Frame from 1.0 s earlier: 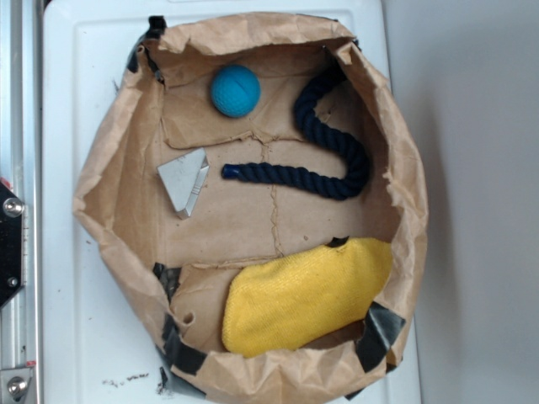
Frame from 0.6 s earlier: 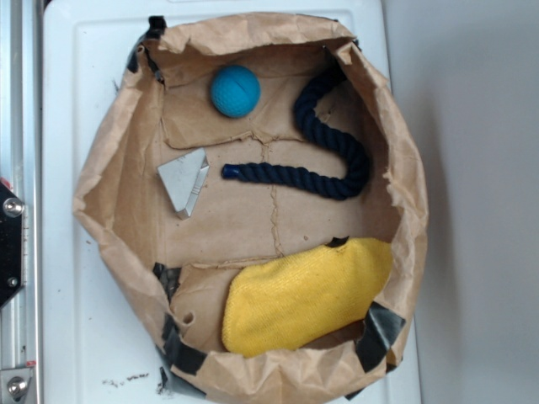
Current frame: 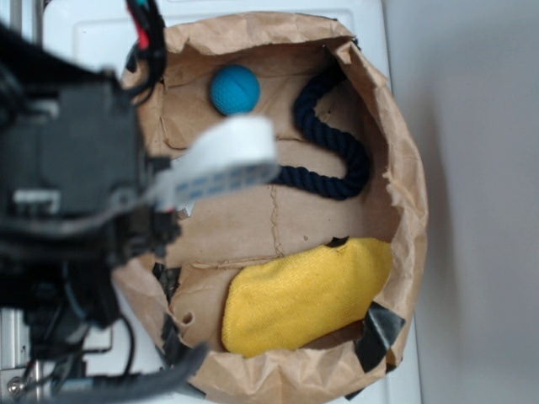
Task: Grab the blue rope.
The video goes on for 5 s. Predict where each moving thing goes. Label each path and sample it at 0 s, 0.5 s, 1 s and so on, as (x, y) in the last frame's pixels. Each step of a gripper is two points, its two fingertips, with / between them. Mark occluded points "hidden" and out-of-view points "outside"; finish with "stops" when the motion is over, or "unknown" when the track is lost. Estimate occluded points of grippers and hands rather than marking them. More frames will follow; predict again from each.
black robot gripper: (46, 290)/(67, 219) (192, 190)/(222, 120) (250, 168)/(283, 101) (250, 179)/(278, 114) (248, 198)/(268, 135) (275, 205)/(295, 144) (302, 212)/(322, 153) (299, 211)/(319, 153) (305, 205)/(320, 160) (311, 194)/(320, 168) (313, 188)/(321, 166)

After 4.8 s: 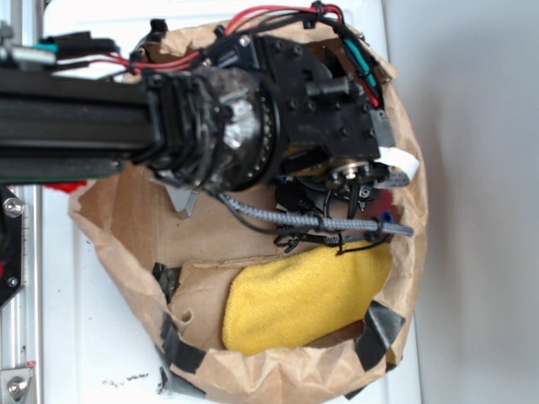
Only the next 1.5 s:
dark blue rope: hidden (318, 139) (298, 126) (278, 114)
black robot gripper: (312, 191)/(321, 169) (310, 181)/(319, 159) (294, 159)/(303, 135) (278, 137)/(288, 111)

